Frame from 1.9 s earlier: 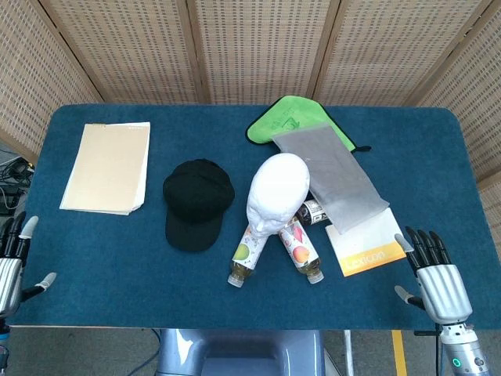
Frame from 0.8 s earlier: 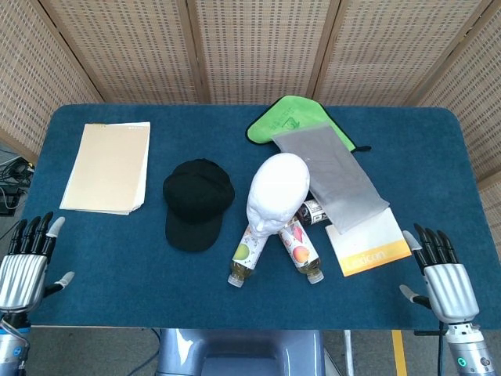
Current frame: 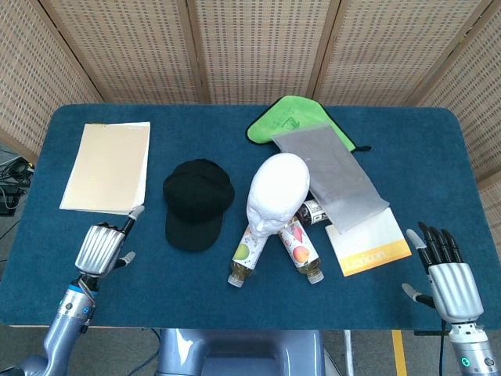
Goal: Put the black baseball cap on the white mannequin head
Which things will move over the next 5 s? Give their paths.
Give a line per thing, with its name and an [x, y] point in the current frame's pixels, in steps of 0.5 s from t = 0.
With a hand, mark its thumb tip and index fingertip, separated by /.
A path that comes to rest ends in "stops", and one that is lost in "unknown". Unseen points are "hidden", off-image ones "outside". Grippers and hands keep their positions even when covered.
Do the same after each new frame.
black baseball cap: [197, 204] [197, 204] [197, 204] [197, 204] [197, 204] [198, 201] [197, 195] [195, 190] [192, 182] [188, 176] [183, 165]
left robot hand: [134, 253]/[142, 207] [154, 248]/[164, 219] [163, 251]/[173, 223] [177, 249]/[189, 222] [182, 248]/[193, 223] [184, 240]/[194, 218] [177, 233]/[184, 214] [171, 226]/[176, 208] [166, 216]/[170, 199] [159, 210]/[165, 193] [151, 201]/[157, 184]

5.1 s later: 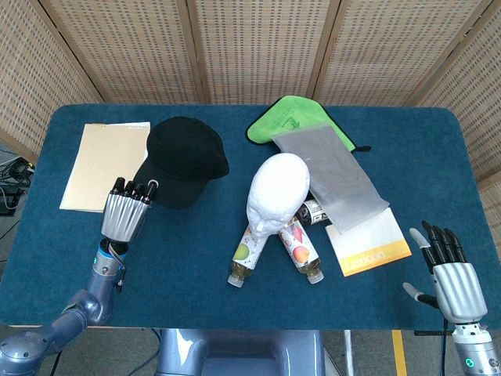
black baseball cap: [182, 162] [200, 143] [231, 127] [264, 132] [285, 153] [280, 169] [276, 179] [275, 190] [271, 195] [269, 193] [269, 197]
left robot hand: [149, 199]/[155, 182] [163, 180]/[169, 161] [191, 169]/[200, 149] [226, 175]/[236, 155] [257, 196]/[267, 177] [256, 208]/[265, 191] [251, 217]/[259, 201] [250, 230]/[258, 214] [242, 231]/[248, 215] [234, 223]/[240, 206] [233, 225]/[239, 209]
right robot hand: [404, 283]/[411, 229] [407, 282]/[416, 228] [409, 282]/[419, 227] [411, 282]/[422, 226] [412, 281]/[425, 226] [412, 282]/[424, 226] [409, 283]/[420, 228] stops

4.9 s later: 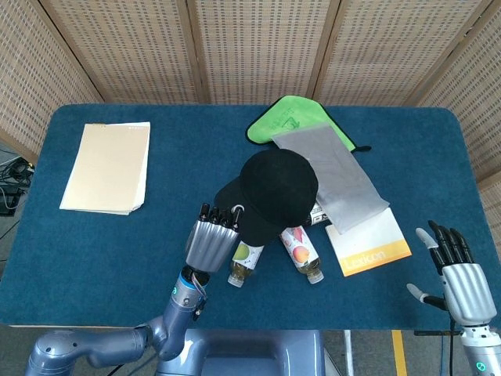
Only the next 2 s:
left robot hand: [234, 223]/[240, 207] [227, 231]/[233, 215] [220, 240]/[231, 209] [208, 247]/[227, 209] [175, 251]/[188, 209]

